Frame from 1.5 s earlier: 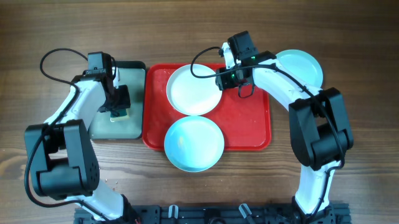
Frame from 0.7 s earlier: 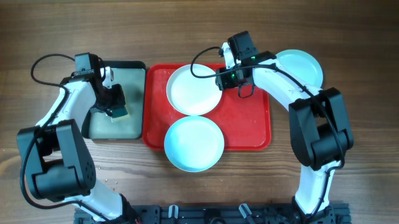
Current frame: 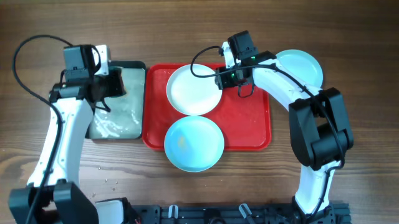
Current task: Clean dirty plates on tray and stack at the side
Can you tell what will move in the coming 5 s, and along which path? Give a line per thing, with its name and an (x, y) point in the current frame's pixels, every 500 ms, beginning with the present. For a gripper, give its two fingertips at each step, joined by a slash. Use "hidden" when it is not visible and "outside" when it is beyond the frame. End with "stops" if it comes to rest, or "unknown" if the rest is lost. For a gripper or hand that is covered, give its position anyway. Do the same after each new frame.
white plate: (194, 90) (195, 89) (195, 89) (195, 89) (193, 90) (191, 91) (191, 91) (190, 91) (189, 91) (186, 93) (184, 93)
robot's left gripper: (115, 81)/(116, 81) (119, 80)/(119, 80) (120, 84)/(120, 84) (121, 87)/(121, 87) (112, 86)/(112, 86) (107, 82)/(107, 82) (119, 87)/(119, 87) (119, 84)/(119, 84) (121, 84)/(121, 84) stops
robot's right gripper: (216, 81)/(229, 79) (220, 80)/(225, 79) (221, 82)/(222, 82) (221, 84)/(221, 84) (218, 85)/(218, 85) (218, 85)/(218, 85) (218, 85)/(218, 85) (216, 85)/(216, 85) (213, 85)/(217, 85) (213, 87)/(213, 87) (210, 87)/(210, 87)

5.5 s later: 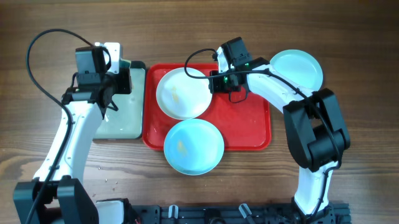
green and yellow sponge: (124, 75) (165, 77) (170, 91) (168, 96) (168, 98) (179, 97) (174, 89) (171, 87) (174, 90) (177, 93) (173, 97)
robot's left gripper: (123, 74)/(123, 74) (164, 76)/(164, 76) (172, 90)/(172, 90) (169, 95)/(169, 95) (166, 96)/(166, 96) (182, 94)/(182, 94) (179, 79)/(179, 79) (170, 91)/(170, 91) (172, 90)/(173, 90) (178, 91)/(179, 91) (196, 94)/(196, 94)

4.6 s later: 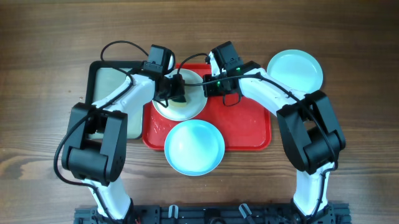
green and yellow sponge: (177, 94) (172, 97) (167, 101) (166, 102) (183, 93) (142, 92) (133, 102) (125, 110) (126, 108) (123, 102) (102, 98)
robot's left gripper: (181, 91)/(181, 91) (194, 93)/(194, 93) (167, 87)/(167, 87) (164, 101)/(164, 101) (186, 91)/(186, 91) (142, 90)/(142, 90) (121, 106)/(121, 106) (121, 108)/(121, 108) (123, 105)/(123, 105) (126, 98)/(126, 98) (98, 95)/(98, 95)

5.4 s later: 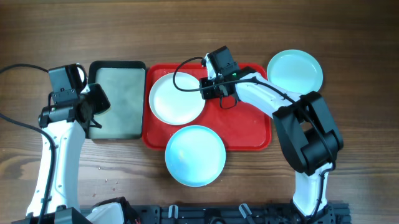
white plate: (177, 98) (174, 64) (137, 58) (119, 45) (108, 41) (106, 42) (142, 44) (186, 47) (259, 49) (293, 61) (293, 69)
robot's left gripper: (95, 98)/(95, 98) (97, 99)/(97, 99) (99, 106)/(99, 106) stops
robot's right gripper: (202, 91)/(204, 90) (201, 61)/(202, 61) (163, 37)/(163, 37) (138, 26)/(139, 26) (121, 28)/(121, 27) (121, 28)/(121, 28) (139, 40)/(139, 40) (182, 41)/(182, 41) (302, 52)/(302, 52) (318, 74)/(319, 74) (317, 84)/(318, 84)

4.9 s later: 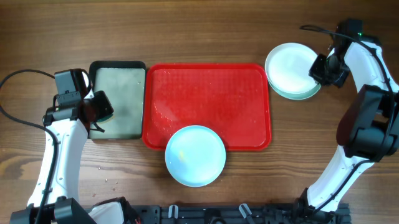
light blue plate: (195, 156) (195, 156) (195, 156) (195, 156) (195, 156) (195, 156) (195, 156) (195, 157) (190, 137) (190, 108) (192, 99)
robot's right gripper: (317, 82)/(317, 82) (311, 79)/(327, 87) (238, 85)/(252, 81) (203, 122)/(213, 109) (211, 124)/(223, 113) (214, 128)/(224, 119) (206, 132)/(213, 125) (210, 133)/(212, 131) (211, 131)/(211, 131) (220, 80)/(220, 79) (211, 90)/(218, 87)

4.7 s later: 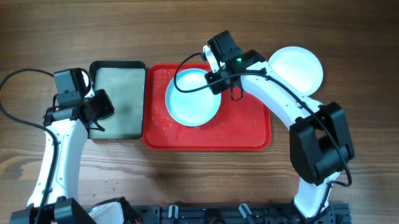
green and yellow sponge: (103, 105) (103, 105) (103, 105) (103, 105) (103, 105) (110, 96) (123, 96) (123, 96) (135, 86) (146, 90) (157, 101)
light blue plate: (193, 97) (192, 101) (191, 105) (191, 105) (198, 97) (199, 94) (196, 102) (192, 105) (185, 106) (182, 107) (181, 107)
robot's left gripper: (101, 104)/(101, 104) (101, 103)/(101, 103) (101, 103)/(101, 103) (101, 103)/(101, 103) (101, 103)/(101, 103) (111, 95)/(111, 95) (123, 94)/(123, 94) (123, 94)/(123, 94) (137, 86)/(137, 86) (166, 99)/(166, 99) (164, 100)/(164, 100)
robot's right gripper: (216, 82)/(216, 82) (212, 89)/(222, 85) (219, 104)/(227, 103) (217, 110)/(222, 110) (225, 97)/(225, 97) (226, 94)/(226, 94) (221, 104)/(221, 104) (217, 103)/(221, 103) (218, 103)/(218, 104) (209, 106)/(209, 106) (209, 105)/(209, 105)

